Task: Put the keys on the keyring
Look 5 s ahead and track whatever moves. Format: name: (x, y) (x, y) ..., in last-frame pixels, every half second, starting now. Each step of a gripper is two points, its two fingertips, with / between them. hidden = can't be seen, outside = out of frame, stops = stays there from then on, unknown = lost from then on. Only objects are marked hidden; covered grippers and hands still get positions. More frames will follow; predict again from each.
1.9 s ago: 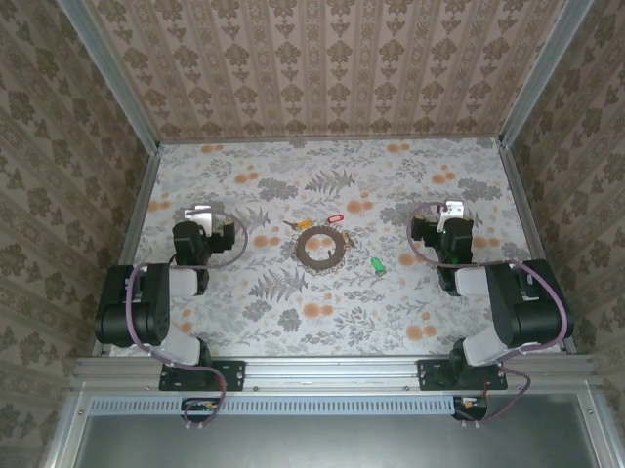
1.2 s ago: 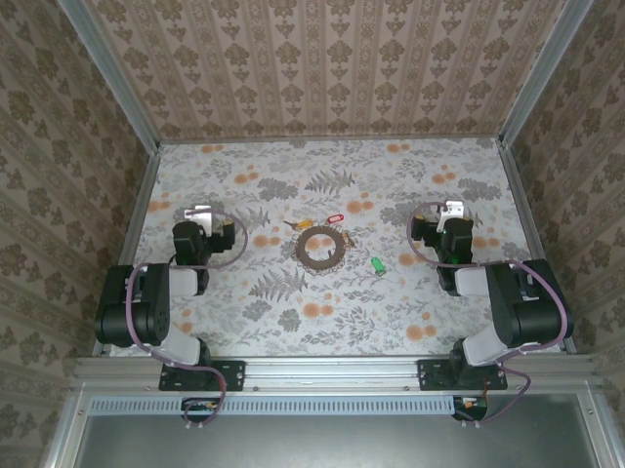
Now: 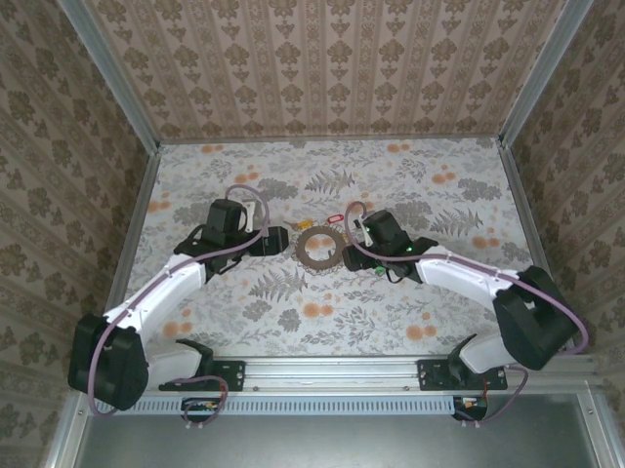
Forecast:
large metal keyring with tagged keys: (320, 248) (320, 248) (320, 248) (320, 248) (321, 251) (317, 257) (311, 263) (312, 266) (320, 276) (326, 269) (315, 265)
robot's left gripper: (254, 238)/(284, 237) (256, 245)/(281, 243) (257, 245)/(281, 242) (256, 245)/(280, 242) (256, 244)/(277, 243) (285, 237)/(296, 243) (299, 238)/(302, 242) (306, 243)/(307, 248) (309, 238)/(310, 242) (315, 238)/(316, 241) (315, 240)/(315, 240)
robot's right gripper: (349, 255)/(373, 246) (336, 258)/(348, 253) (337, 256)/(343, 253) (339, 257)/(343, 255) (342, 258)/(342, 257) (324, 247)/(324, 247) (313, 243)/(313, 242) (312, 234)/(312, 234) (314, 239)/(314, 238) (316, 237)/(316, 237) (320, 243)/(319, 235)

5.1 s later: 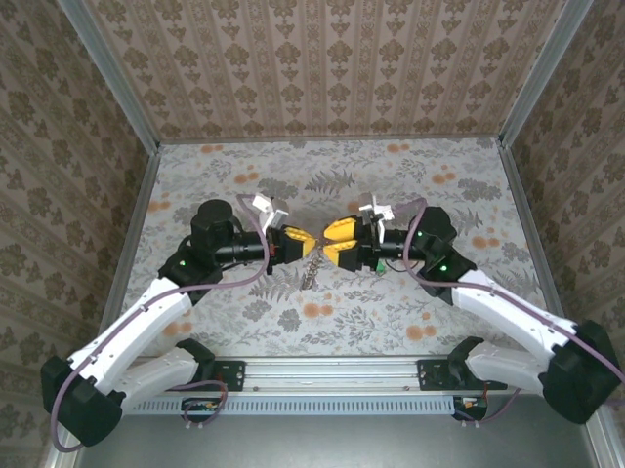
large metal keyring with tagged keys: (312, 265) (317, 278) (321, 291) (326, 279) (324, 269) (319, 261) (316, 271) (319, 275) (331, 281) (330, 299) (318, 305)
robot's left gripper: (314, 242)/(314, 242) (318, 252)/(318, 253) (320, 265)/(320, 265) (321, 265)/(321, 265) (320, 260)/(322, 268) (308, 252)/(310, 263) (316, 252)/(316, 258) (316, 252)/(316, 252) (317, 266)/(317, 266) (320, 276)/(320, 276) (321, 278)/(321, 278)
robot's right gripper: (324, 249)/(325, 234) (333, 256)/(338, 242) (327, 267)/(329, 255) (320, 274)/(321, 270) (320, 271)/(320, 271) (320, 262)/(320, 261) (317, 258)/(317, 258) (319, 264)/(318, 253) (329, 269)/(333, 251) (327, 277)/(328, 263) (324, 279)/(324, 271)

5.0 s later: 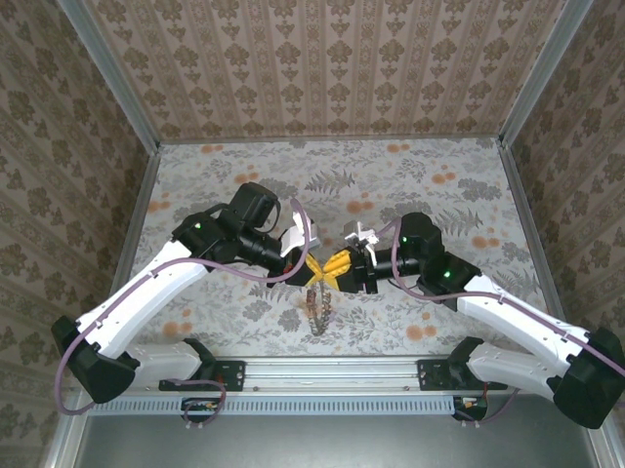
large metal keyring with tagged keys: (318, 305) (320, 299) (322, 292) (324, 286) (318, 288) (318, 286) (314, 280) (309, 275) (305, 269) (308, 270) (311, 271)
robot's left gripper: (321, 278)/(321, 278) (319, 272)/(320, 277) (316, 259)/(318, 271) (314, 250)/(316, 262) (313, 249)/(316, 262) (317, 254)/(318, 262) (316, 257)/(316, 258) (315, 254)/(315, 255) (305, 248)/(305, 248) stops
robot's right gripper: (324, 279)/(324, 271) (323, 274)/(323, 274) (324, 264)/(324, 264) (325, 260)/(324, 259) (322, 261)/(322, 261) (318, 260)/(318, 260) (318, 258)/(318, 257) (318, 264)/(317, 252) (350, 232)/(368, 222) (368, 260)/(387, 259) (376, 271)/(388, 268)

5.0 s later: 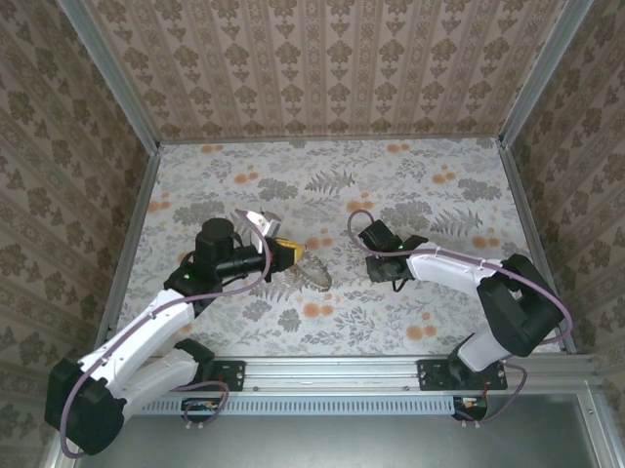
large metal keyring with tagged keys: (311, 271) (307, 269) (305, 272) (307, 273) (308, 272) (306, 271) (303, 272) (303, 273) (309, 280) (310, 289) (315, 290)
robot's left gripper: (301, 249)/(301, 249) (300, 248)/(300, 248) (299, 247)/(299, 247) (299, 246)/(299, 246) (297, 246)/(297, 246) (295, 246)/(296, 247) (295, 246)/(295, 247) (295, 250)/(295, 250) (299, 253)/(300, 254) (303, 262)/(303, 263) (313, 263)/(313, 263)
robot's right gripper: (376, 271)/(388, 269) (374, 267)/(383, 265) (377, 272)/(382, 271) (378, 272)/(382, 271) (378, 275)/(383, 273) (377, 279)/(386, 276) (381, 280)/(382, 279) (374, 272)/(375, 272) (332, 263)/(332, 263) (327, 252)/(327, 251) (333, 259)/(333, 259)

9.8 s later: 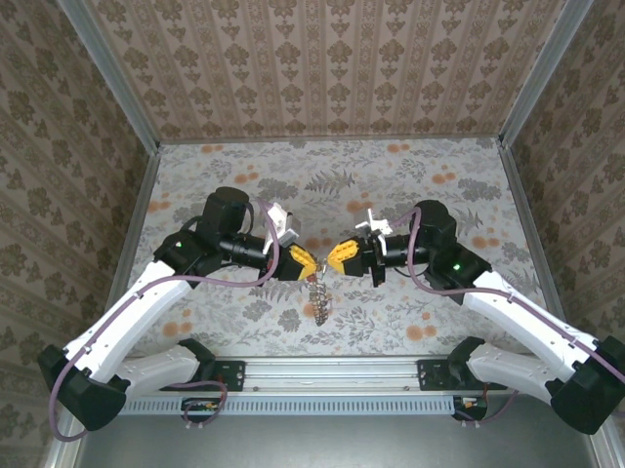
robot's right gripper: (329, 260)/(329, 260) (327, 260)/(327, 260) (327, 261)/(327, 260) (328, 262)/(328, 261) (328, 263)/(328, 263) (326, 265)/(326, 264) (325, 268)/(324, 267) (323, 269)/(323, 268) (323, 272)/(322, 271) (324, 269)/(324, 268) (330, 270)/(331, 251)

